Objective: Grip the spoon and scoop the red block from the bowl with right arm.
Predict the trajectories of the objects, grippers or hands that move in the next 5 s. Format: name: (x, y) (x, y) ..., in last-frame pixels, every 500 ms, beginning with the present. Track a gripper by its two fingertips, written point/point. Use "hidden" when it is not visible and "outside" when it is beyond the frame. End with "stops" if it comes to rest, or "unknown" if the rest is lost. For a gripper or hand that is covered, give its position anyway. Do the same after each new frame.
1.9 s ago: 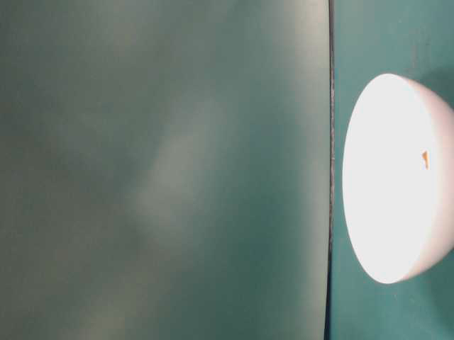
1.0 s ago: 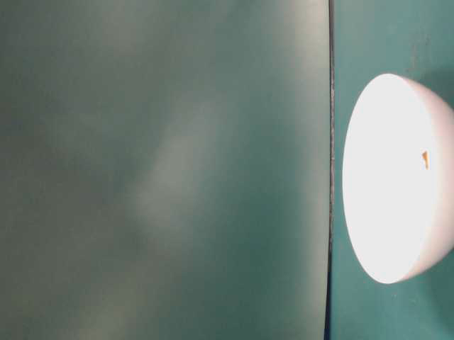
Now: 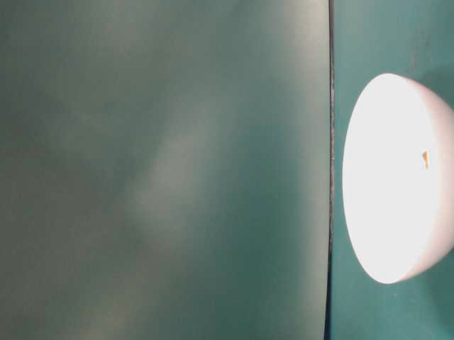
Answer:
red plastic spoon: hidden hidden hidden hidden hidden hidden hidden hidden (378, 13) (279, 62) (217, 98)
robot's right gripper: outside outside outside outside outside outside outside outside outside outside (171, 8)/(189, 31)

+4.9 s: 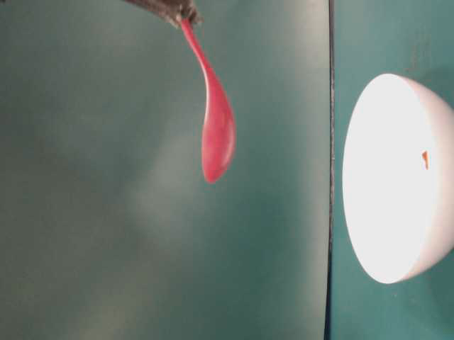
red plastic spoon: (216, 99) (226, 87) (268, 72) (323, 91) (353, 100) (384, 108) (394, 142) (391, 174) (392, 157) (393, 150) (383, 132)
small red block: (433, 161) (433, 161) (433, 161) (433, 162) (433, 170) (433, 178) (423, 206) (411, 232) (414, 223) (416, 217) hidden
robot's right gripper: (168, 1)/(185, 27) (156, 7)/(184, 16) (195, 13)/(215, 22) (248, 56)/(248, 68) (297, 67)/(288, 79) (331, 78)/(317, 91) (342, 107)/(325, 116) (336, 136)/(319, 141) (346, 129)/(328, 131) (352, 106)/(334, 106) (360, 79)/(340, 85)

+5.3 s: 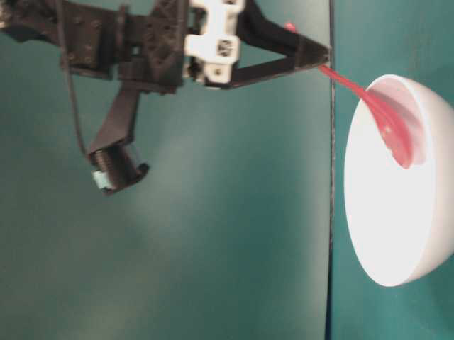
red plastic spoon: (371, 101) (360, 92) (384, 86) (389, 103) (397, 100) (403, 138) (405, 129) (401, 139) (395, 166) (392, 171) (388, 171)
small red block: hidden hidden hidden hidden hidden (428, 206) (429, 201) (423, 210) (410, 229) (404, 231) (400, 228)
robot's right gripper: (325, 64)/(307, 71) (303, 55)/(293, 63) (328, 54)/(316, 64) (334, 67)/(322, 76) (343, 67)/(330, 76) (356, 107)/(341, 111) (358, 90)/(343, 94) (352, 105)/(338, 107) (352, 127)/(338, 126) (344, 130)/(331, 127) (341, 128)/(327, 126)

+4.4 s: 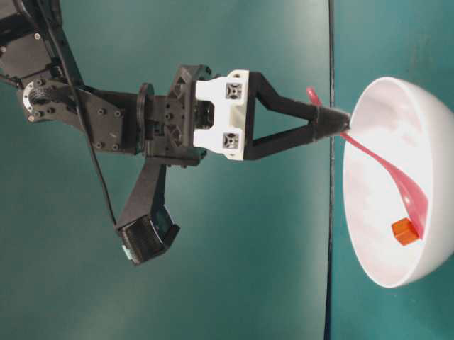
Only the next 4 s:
red plastic spoon: (393, 171) (389, 171) (385, 171) (385, 150) (359, 143) (298, 141) (215, 155) (209, 144) (206, 147)
small red block: (405, 232) (401, 229) (397, 226) (395, 202) (362, 193) (298, 193) (219, 208) (215, 198) (213, 200)
robot's right gripper: (347, 130)/(333, 128) (341, 128)/(327, 126) (347, 133)/(332, 130) (351, 106)/(335, 104) (338, 87)/(325, 87) (269, 87)/(265, 87) (173, 99)/(180, 99) (163, 86)/(173, 87) (162, 88)/(171, 90)

